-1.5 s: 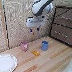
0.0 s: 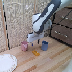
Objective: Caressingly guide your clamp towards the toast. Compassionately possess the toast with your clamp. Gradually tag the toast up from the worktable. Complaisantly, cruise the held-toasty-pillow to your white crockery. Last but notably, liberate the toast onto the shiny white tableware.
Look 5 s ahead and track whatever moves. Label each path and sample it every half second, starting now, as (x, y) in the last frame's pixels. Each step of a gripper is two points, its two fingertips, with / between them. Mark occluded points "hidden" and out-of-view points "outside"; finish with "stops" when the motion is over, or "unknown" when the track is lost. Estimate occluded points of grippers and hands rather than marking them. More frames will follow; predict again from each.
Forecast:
golden-brown bread loaf: (36, 53) (36, 53) (36, 53) (36, 53) (36, 52) (35, 45) (30, 40) (23, 40) (15, 45) (7, 54) (5, 60)
gripper: (38, 43)/(33, 45) (39, 47)/(34, 50) (39, 51)/(34, 53) (39, 52)/(36, 54) (39, 52)/(36, 54) (39, 44)/(36, 46) (35, 38)/(32, 40) (27, 37)/(24, 39) (19, 42)/(15, 44) (10, 52)/(5, 55) (7, 60)/(1, 63)

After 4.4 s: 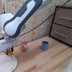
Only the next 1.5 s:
golden-brown bread loaf: (8, 52) (5, 59) (7, 63) (8, 62)
gripper: (12, 50)/(7, 53) (7, 59)/(2, 62) (8, 64)/(2, 67) (10, 61)/(3, 65)

